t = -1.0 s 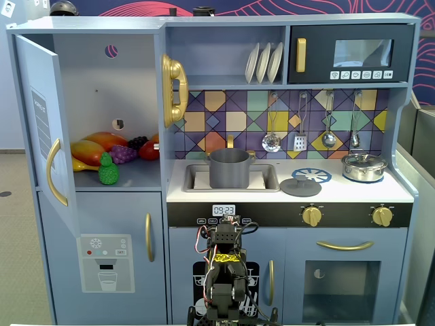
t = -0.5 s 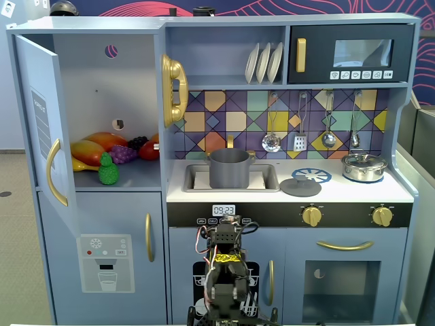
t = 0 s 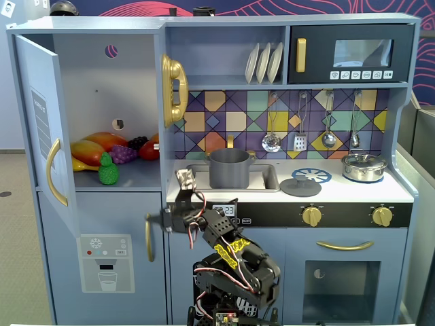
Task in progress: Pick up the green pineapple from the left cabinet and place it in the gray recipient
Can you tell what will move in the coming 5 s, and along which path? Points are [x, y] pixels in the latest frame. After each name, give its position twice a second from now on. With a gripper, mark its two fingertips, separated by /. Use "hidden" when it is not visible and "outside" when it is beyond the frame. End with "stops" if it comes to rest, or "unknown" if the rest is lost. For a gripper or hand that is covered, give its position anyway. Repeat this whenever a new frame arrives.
green toy pineapple: [108, 170] [108, 170] [108, 170] [108, 170] [108, 170] [108, 170] [108, 169] [109, 161] [135, 145] [201, 124] hidden
black robot gripper: [148, 219]/[151, 217] [135, 207]/[147, 202] [122, 195]/[142, 187] [109, 183]/[138, 171] [103, 180]/[132, 169] [96, 178]/[127, 167] [91, 176]/[118, 167] [98, 168]/[115, 162] [124, 151]/[142, 146] [190, 127]/[209, 126] [200, 131]/[218, 131]

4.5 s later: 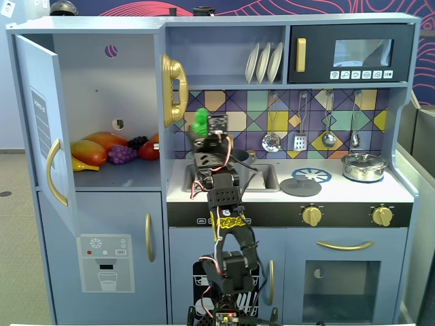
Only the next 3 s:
black robot gripper: [190, 127]/[209, 126] [200, 131]/[218, 131] [210, 134]/[228, 136] [220, 138]/[238, 141] [224, 208]/[229, 208] [224, 233]/[228, 233] [223, 230]/[227, 230]

